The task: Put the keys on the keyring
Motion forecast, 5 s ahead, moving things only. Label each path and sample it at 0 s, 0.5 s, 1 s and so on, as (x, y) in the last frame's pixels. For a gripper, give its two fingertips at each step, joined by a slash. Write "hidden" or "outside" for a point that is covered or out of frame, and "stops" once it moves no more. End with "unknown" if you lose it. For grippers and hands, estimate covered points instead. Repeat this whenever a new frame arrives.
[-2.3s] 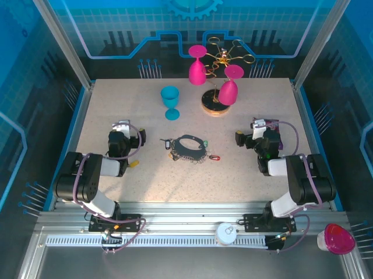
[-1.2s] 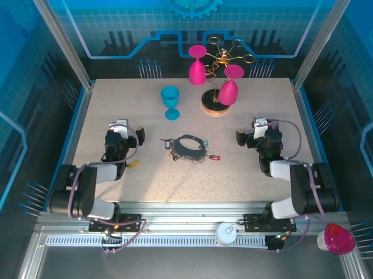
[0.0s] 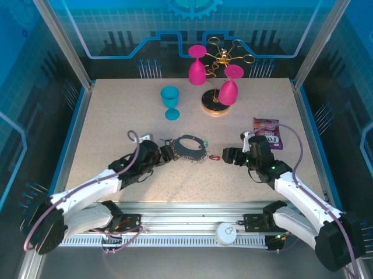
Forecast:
metal key holder with rings and tagged keys: (189, 149) (189, 149) (189, 149) (189, 149) (189, 148) (190, 148) (192, 147) (191, 147) (187, 153) (188, 165) (191, 166)
robot's left gripper: (154, 156)/(169, 150) (171, 153)/(182, 149) (171, 152)/(180, 149) (185, 165)/(192, 161) (190, 164)/(195, 161) (194, 162)/(196, 161) (193, 157)/(193, 157) (192, 145)/(192, 145) (188, 143)/(188, 143) (189, 158)/(189, 158) (191, 158)/(191, 158)
robot's right gripper: (225, 151)/(239, 152) (231, 153)/(246, 155) (232, 153)/(248, 155) (232, 154)/(247, 156) (232, 154)/(247, 156) (232, 154)/(247, 156) (232, 152)/(247, 154) (227, 146)/(242, 145) (219, 140)/(228, 135) (197, 160)/(199, 153) (195, 160)/(196, 155)

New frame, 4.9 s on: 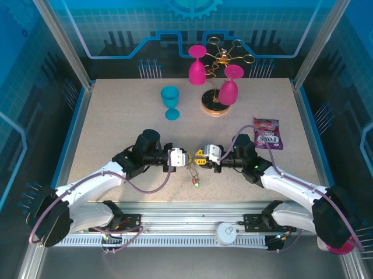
metal key holder with rings and tagged keys: (191, 166) (191, 165) (190, 164) (190, 165) (188, 166) (188, 165) (186, 166) stops
robot's left gripper: (191, 158)/(191, 158) (192, 158)/(192, 158) (191, 157)/(191, 157) (190, 156)/(190, 157) (188, 158)/(188, 159) (188, 156)/(188, 156) (185, 158)/(185, 158) (183, 159)/(183, 159) (184, 161)/(184, 161) (183, 160)/(183, 160) (182, 157)/(183, 160)
robot's right gripper: (195, 160)/(196, 155) (194, 159)/(194, 155) (193, 158)/(193, 157) (193, 158)/(193, 158) (191, 160)/(191, 160) (192, 162)/(193, 155) (193, 158)/(194, 152) (189, 162)/(190, 156) (186, 162)/(186, 158) stops

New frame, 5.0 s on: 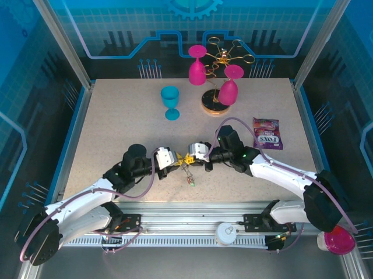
metal key holder with rings and tagged keys: (185, 166) (184, 167) (184, 167) (184, 168) (182, 169) (182, 169) (182, 168) (169, 150) (142, 128) (128, 128) (126, 129)
robot's left gripper: (182, 158)/(182, 160) (182, 162)/(182, 162) (182, 161)/(182, 161) (182, 162)/(182, 162) (182, 162)/(182, 162) (182, 161)/(182, 162) (182, 161)/(182, 162) (173, 145)/(173, 145) (133, 122)/(133, 122) (119, 120)/(120, 120) (117, 120)/(117, 120)
robot's right gripper: (186, 160)/(186, 160) (185, 161)/(184, 161) (189, 164)/(189, 158) (186, 163)/(187, 159) (185, 162)/(185, 161) (184, 162)/(184, 161) (184, 162)/(184, 161) (195, 151)/(199, 143) (174, 156)/(177, 151) (143, 167)/(146, 162) (133, 167)/(136, 163)

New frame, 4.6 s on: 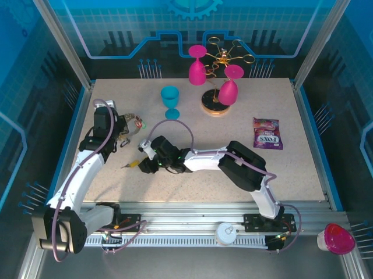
metal key holder with rings and tagged keys: (127, 128) (126, 129) (125, 129) (125, 129) (125, 130) (125, 130) (126, 129) (128, 129) (129, 129) (152, 135) (165, 142)
key with yellow tag: (131, 164) (130, 164) (129, 165) (128, 165) (128, 165) (128, 166) (132, 167) (140, 168) (147, 168) (178, 164) hidden
robot's left gripper: (118, 120)/(118, 120) (117, 121)/(117, 121) (118, 121)/(118, 121) (118, 121)/(118, 121) (118, 122)/(118, 122) (118, 122)/(118, 122) (118, 121)/(118, 121) (118, 121)/(118, 121) (120, 121)/(120, 121) (144, 125)/(145, 125) (163, 136)/(163, 136)
robot's right gripper: (140, 166)/(144, 162) (132, 168)/(135, 164) (128, 168)/(132, 164) (128, 168)/(133, 162) (126, 172)/(130, 164) (126, 169)/(128, 160) (126, 171)/(128, 163) (127, 168)/(127, 167) (140, 171)/(140, 170) (180, 167)/(181, 167) (196, 162)/(196, 161)

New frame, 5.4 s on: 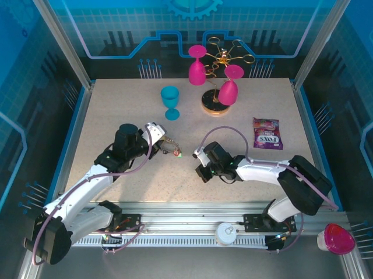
metal key holder with rings and tagged keys: (167, 146) (167, 145) (167, 146) (167, 146) (167, 146) (167, 146) (171, 151) (178, 164) (182, 172) (184, 174) (185, 174)
key with yellow tag: hidden hidden (201, 181) (201, 181) (201, 180) (200, 180) hidden (201, 162) (195, 168) (191, 170) (190, 169)
robot's left gripper: (163, 136)/(163, 136) (163, 136)/(163, 136) (163, 136)/(163, 136) (163, 137)/(163, 137) (163, 137)/(164, 137) (163, 137)/(164, 137) (164, 137)/(164, 138) (179, 160)/(179, 160) (182, 167)/(182, 167) stops
robot's right gripper: (198, 170)/(198, 170) (195, 177)/(198, 174) (196, 175)/(200, 172) (196, 176)/(199, 174) (196, 177)/(199, 175) (197, 176)/(198, 176) (201, 168)/(201, 168) (201, 159)/(202, 159) (193, 171)/(193, 170) (190, 170)/(190, 170) (189, 168)/(189, 167)

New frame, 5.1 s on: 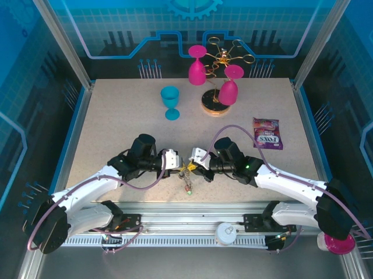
metal key holder with rings and tagged keys: (185, 174) (185, 173) (186, 173) (186, 173) (186, 172) (186, 170) (186, 167) stops
key with yellow tag: (189, 169) (189, 167) (191, 167) (191, 168) (190, 166) (190, 164) (189, 161) (189, 161) (188, 160) stops
robot's left gripper: (184, 167)/(184, 167) (184, 166)/(184, 166) (184, 166)/(184, 166) (185, 165)/(185, 166) (185, 165)/(185, 165) (185, 164)/(185, 164) (184, 159)/(184, 160) stops
robot's right gripper: (189, 168)/(189, 167) (189, 166)/(189, 166) (191, 167)/(191, 166) (191, 167)/(191, 166) (190, 165)/(190, 164) (191, 163)/(191, 163) (189, 160)/(190, 159) (191, 157)/(191, 157) (188, 158)/(188, 158) (186, 158)/(186, 157) (186, 155)/(187, 155)

